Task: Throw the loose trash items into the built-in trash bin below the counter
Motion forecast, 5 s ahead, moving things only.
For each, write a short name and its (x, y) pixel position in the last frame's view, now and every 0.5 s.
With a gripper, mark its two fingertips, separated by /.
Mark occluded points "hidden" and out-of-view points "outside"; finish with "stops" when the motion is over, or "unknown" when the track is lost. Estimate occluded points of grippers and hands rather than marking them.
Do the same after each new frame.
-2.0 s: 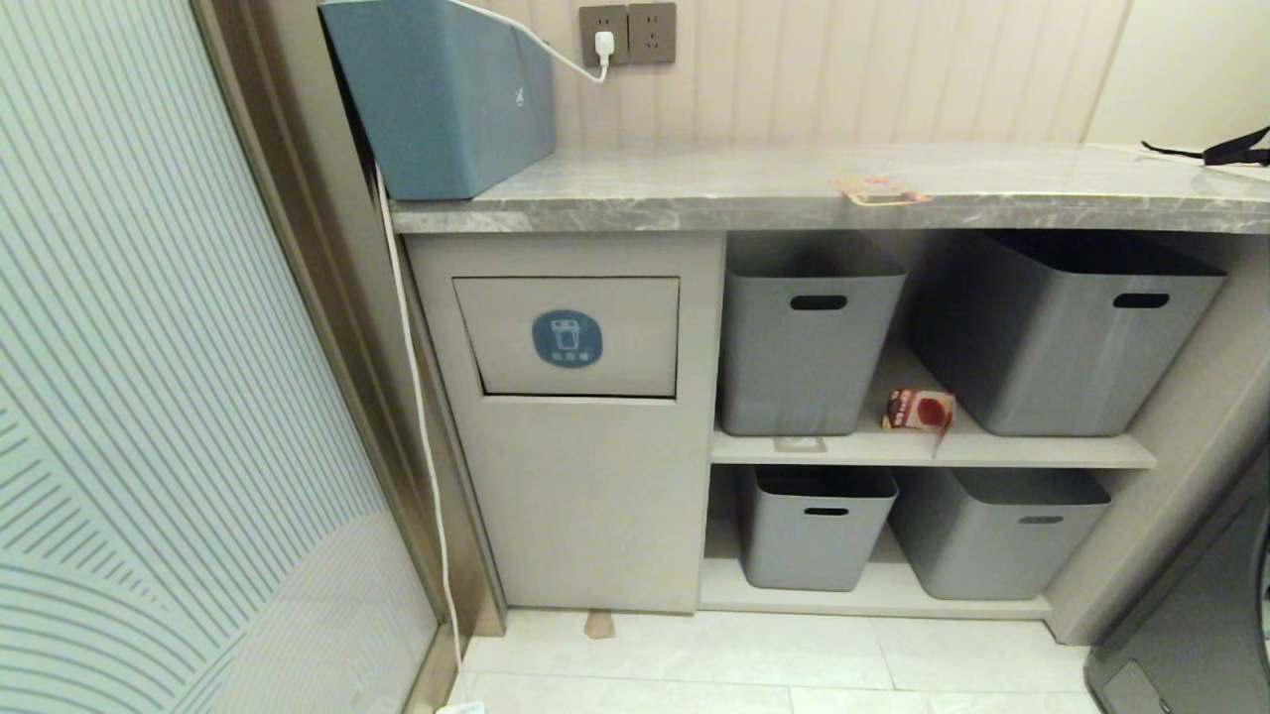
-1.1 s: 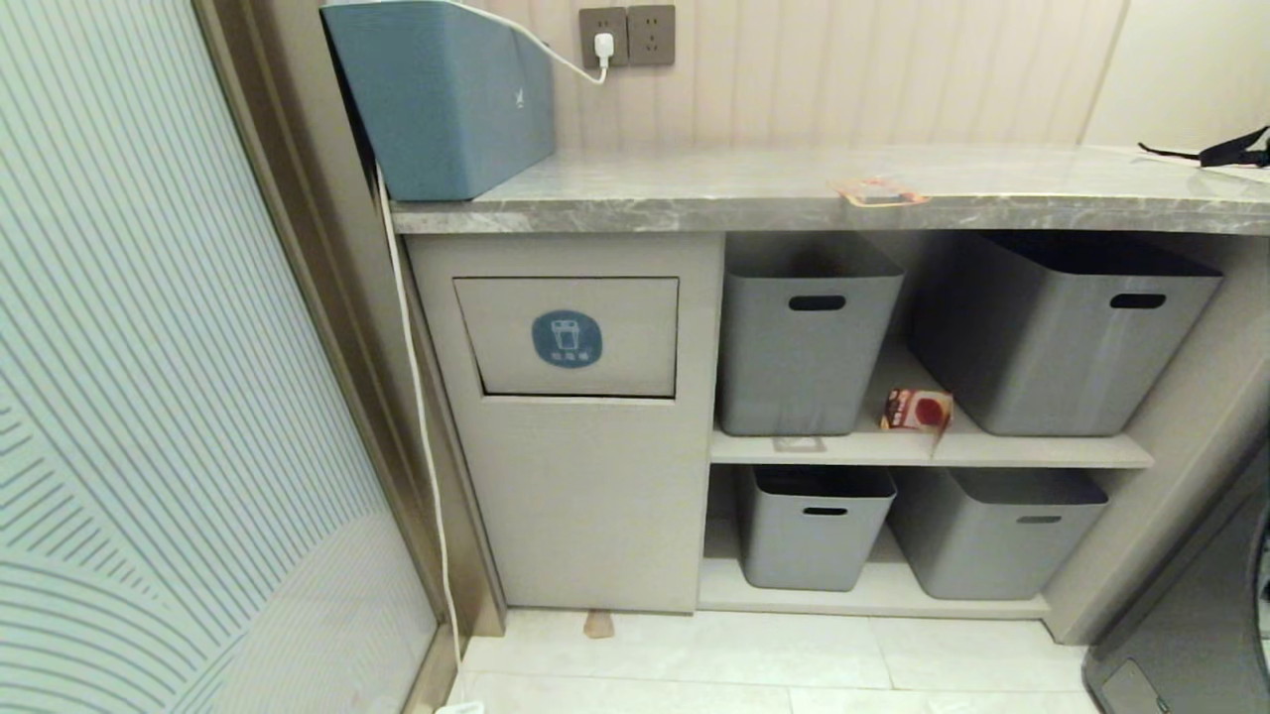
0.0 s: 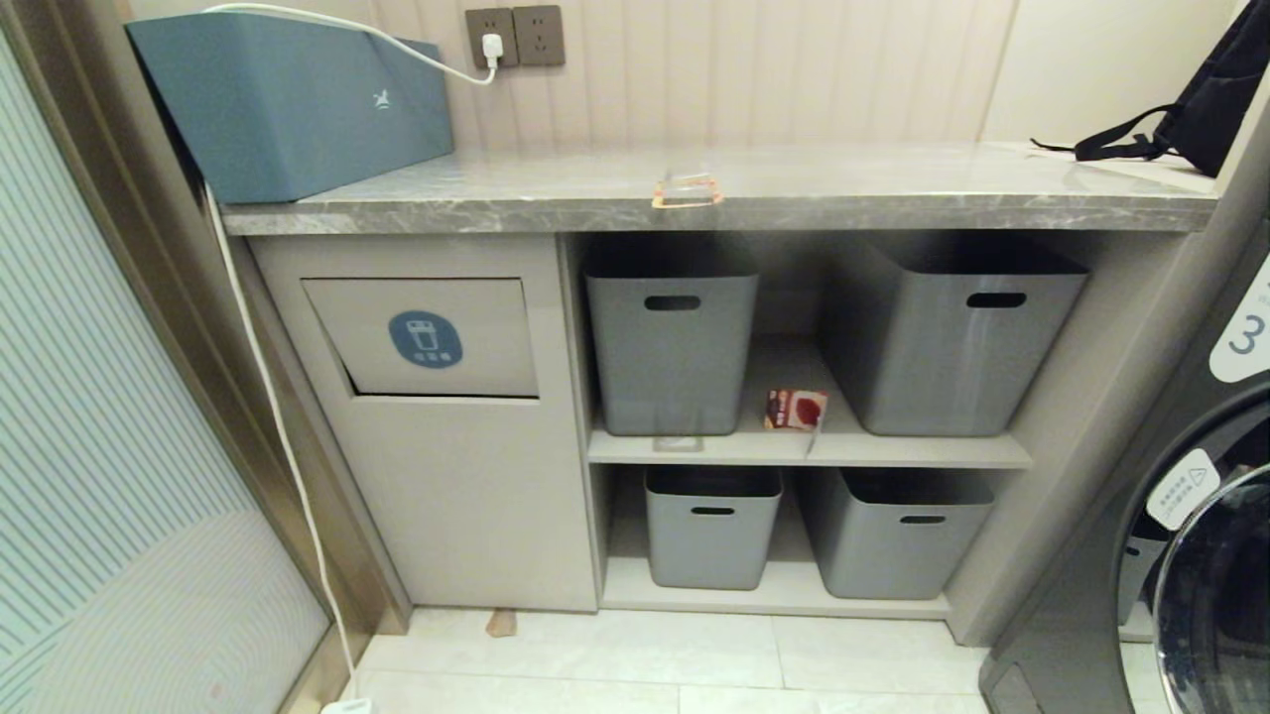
clear plastic tray with orange rim: (687, 188) (605, 193) (597, 196) (582, 219) (566, 244) stops
red and white cardboard packaging: (798, 413) (746, 413) (742, 418) (753, 460) (761, 496) stops
trash bin flap with blue logo: (427, 339) (367, 339) (357, 343) (309, 382) (266, 417) (258, 422) stops
robot's left gripper: outside outside outside outside outside outside (52, 587)/(56, 588) (210, 285)/(213, 287) (313, 248)/(315, 250) (354, 208)/(398, 277) (415, 162)/(464, 309)

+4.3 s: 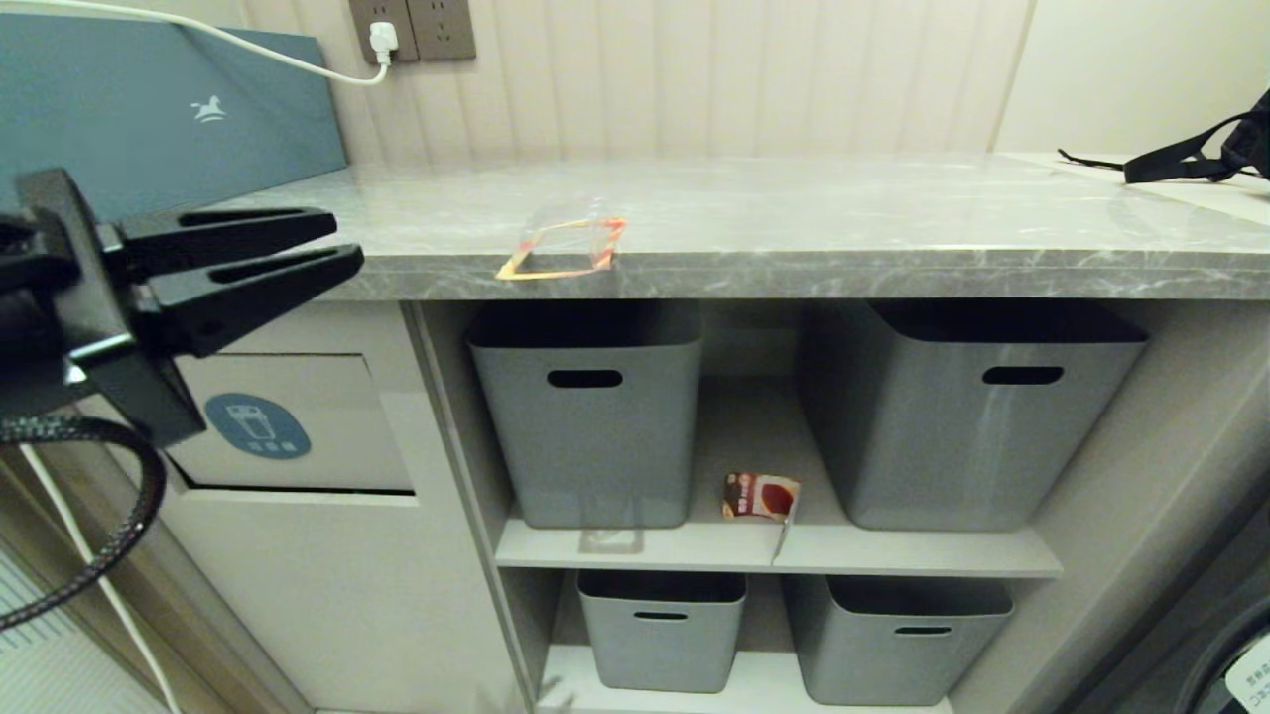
clear plastic tray with orange rim: (563, 248) (563, 248) (563, 248) (563, 248) (563, 248) (458, 228) (314, 200) (171, 172) (71, 367) (67, 475) (74, 549)
robot's left gripper: (336, 216)/(361, 248) (393, 166)/(445, 293) (448, 149)/(478, 311) (518, 183)/(516, 330) (560, 169)/(555, 304) (568, 240)/(567, 258) (530, 191)/(532, 205) (191, 139)/(200, 155) outside outside (28, 539)/(42, 538)

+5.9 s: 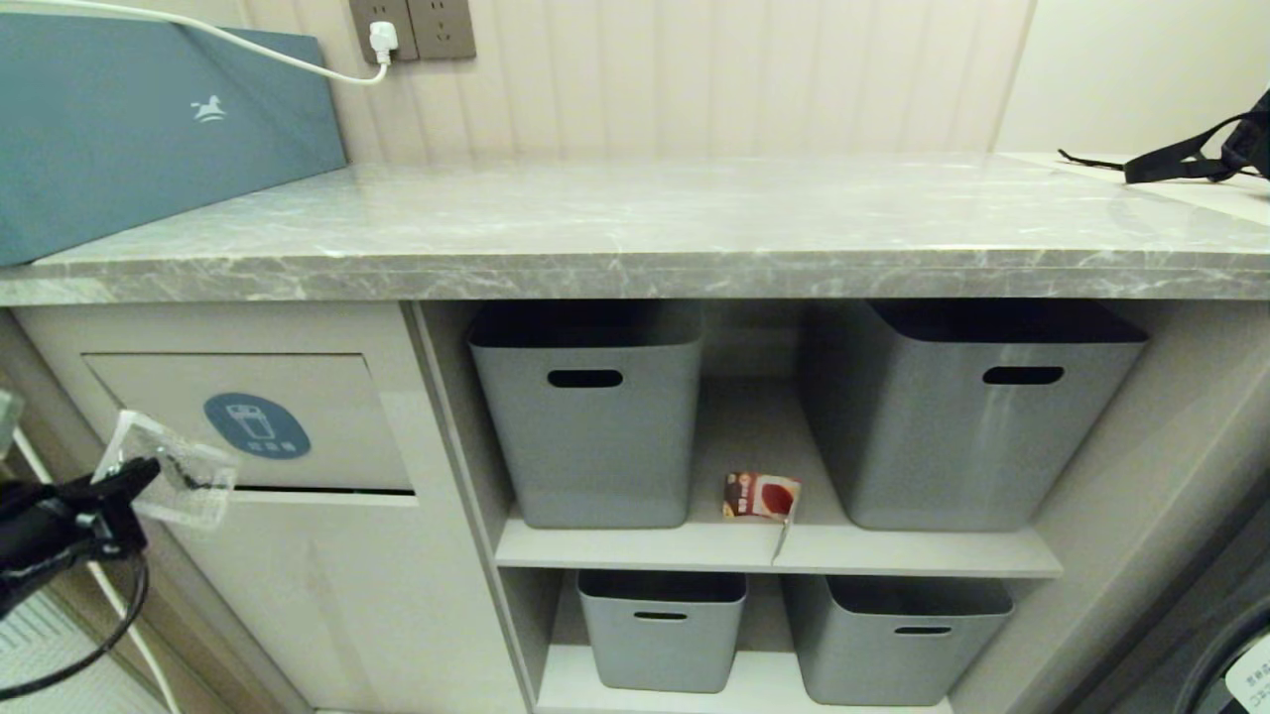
clear plastic tray with orange rim: (167, 470) (221, 434) (258, 432) (279, 440) (290, 440) (311, 443) (333, 446) hidden hidden hidden hidden
trash bin flap with blue logo: (258, 422) (266, 410) (272, 404) (274, 399) (278, 391) (279, 389) (280, 387) (272, 398) (265, 409) (260, 417) (259, 420)
robot's left gripper: (142, 463)/(152, 463) (206, 423)/(215, 424) (239, 409)/(247, 410) (267, 426)/(274, 427) (277, 426)/(284, 426) (300, 399)/(306, 400) (296, 404)/(340, 412) (282, 425)/(333, 433) (263, 441)/(265, 441) (167, 434)/(170, 434) (164, 518)/(168, 520)

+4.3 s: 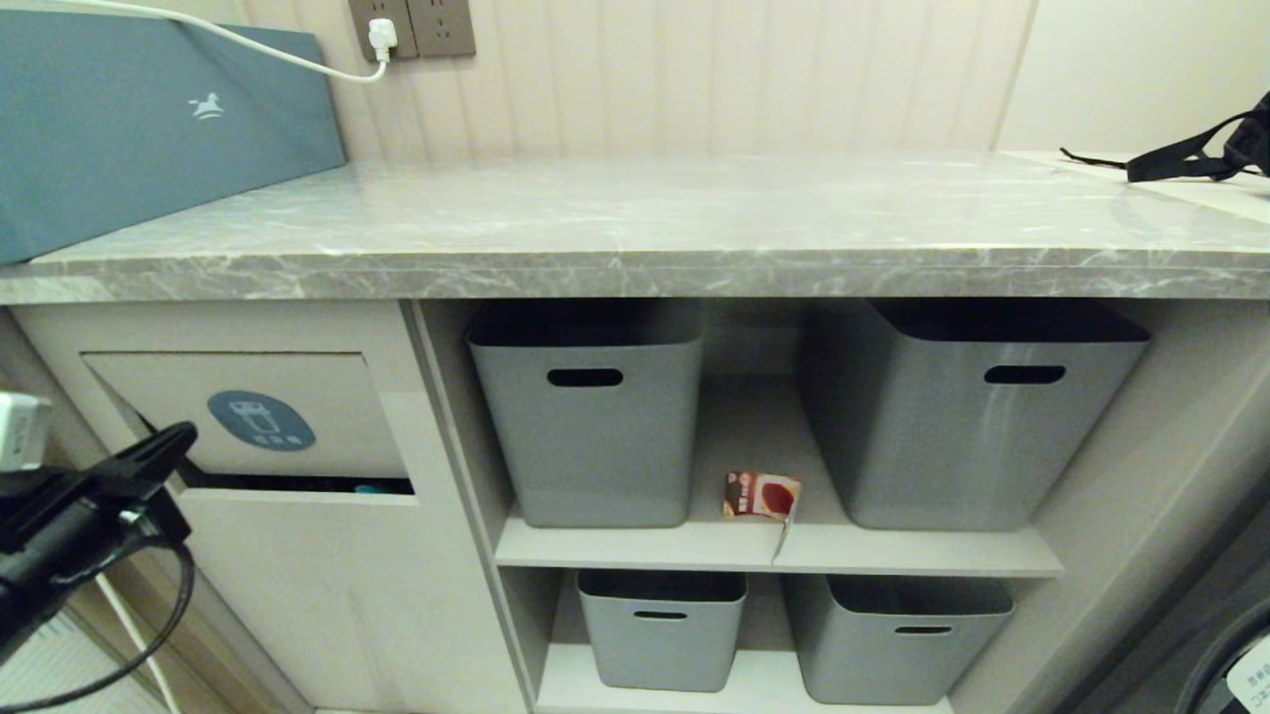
red and white cardboard packaging: (762, 502) (762, 502) (762, 502) (762, 502) (762, 502) (762, 502) (749, 502) (650, 507) (529, 522) (512, 526) (512, 526)
trash bin flap with blue logo: (260, 416) (259, 419) (258, 422) (258, 422) (258, 422) (258, 422) (235, 433) (71, 515) (8, 637) (6, 678) (6, 678)
robot's left gripper: (195, 428)/(198, 428) (144, 476)/(148, 477) (160, 613)/(163, 615) outside outside outside outside outside outside outside (113, 621)/(115, 625)

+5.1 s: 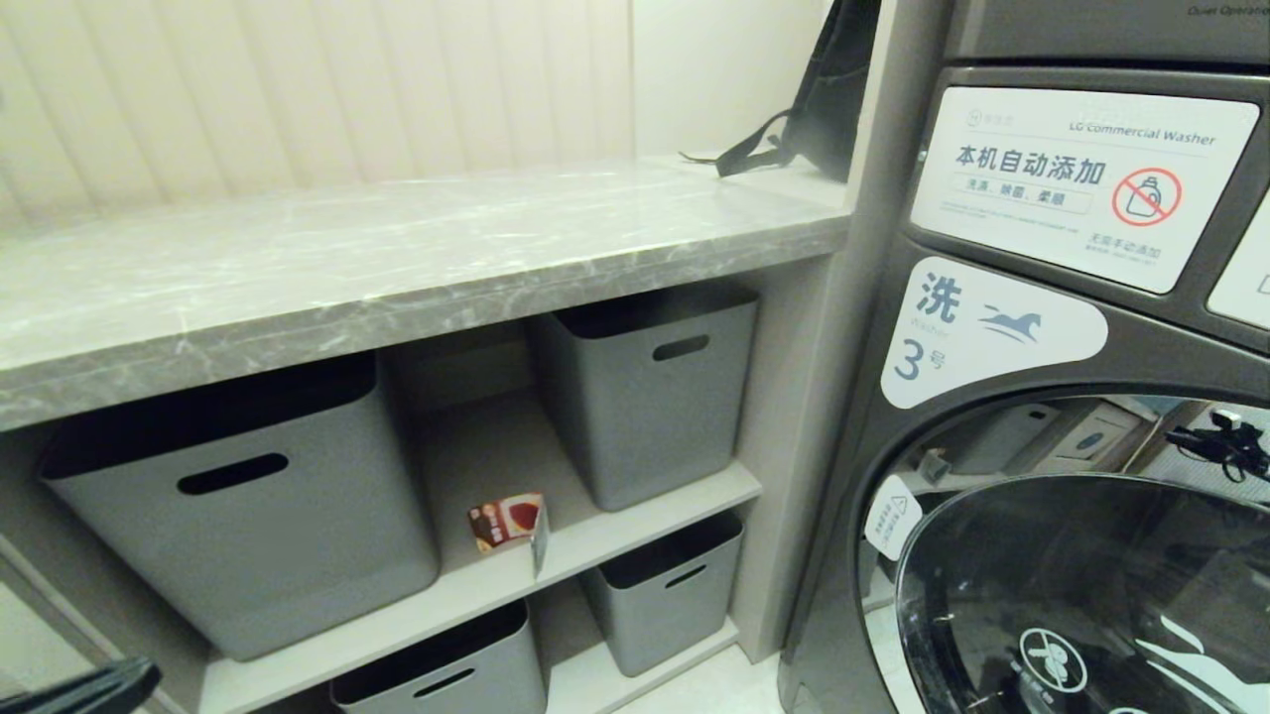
red and white cardboard packaging: (512, 526) (512, 526) (512, 526) (512, 526) (512, 526) (512, 526) (512, 526) (521, 525) (534, 524) (506, 539) (472, 556)
robot's left gripper: (153, 642)/(155, 646) (318, 554)/(320, 556) (442, 530)/(444, 532) (492, 547)/(494, 549) (511, 560)/(557, 601) (491, 548)/(564, 587) (504, 539)/(580, 576) (506, 522)/(580, 551) (541, 531)/(559, 538) (548, 536)/(550, 537) (503, 586)/(505, 587)

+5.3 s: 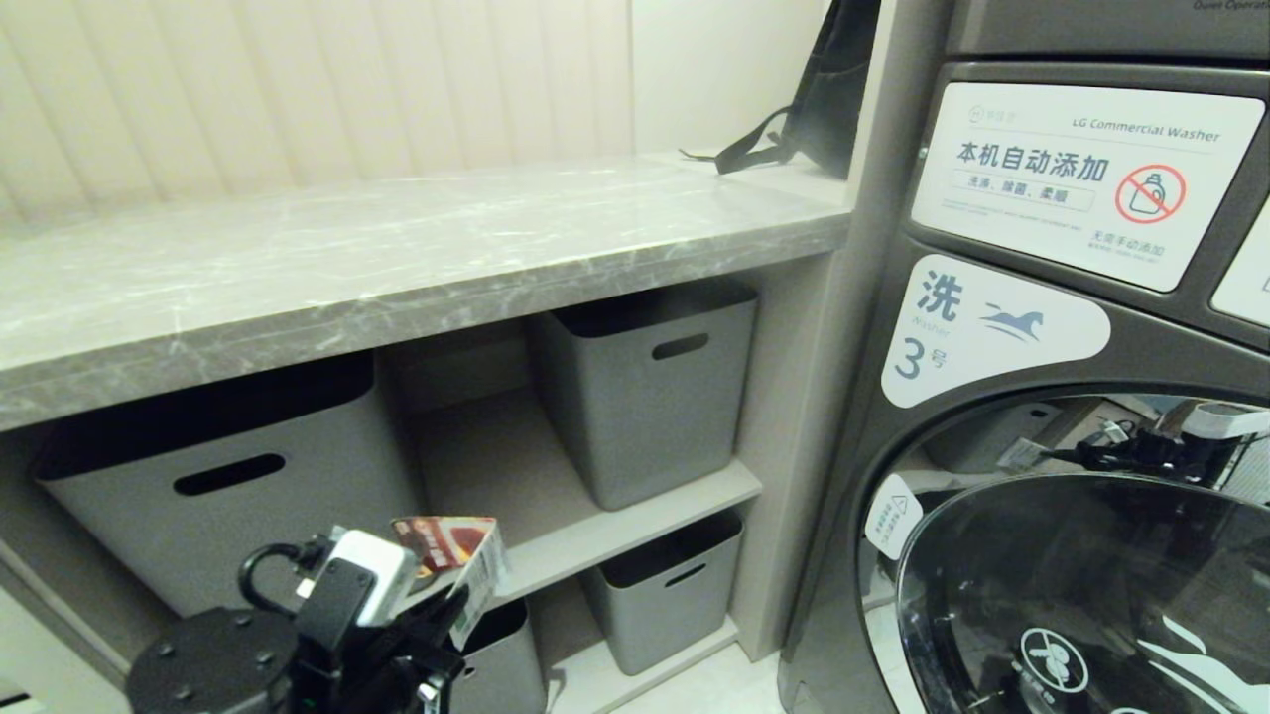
red and white cardboard packaging: (454, 565) (363, 501) (268, 543) (221, 607) (174, 671) (137, 712) (119, 712) (109, 712) (110, 712) (101, 707) (71, 685)
trash bin flap with blue logo: (6, 678) (6, 678) (6, 678) (6, 678) (6, 678) (6, 678) (6, 678) (6, 678) (11, 629) (49, 532) (137, 485)
robot's left gripper: (462, 584)/(465, 585) (351, 524)/(355, 525) (233, 579)/(236, 581) (125, 659)/(129, 661) outside outside outside stops

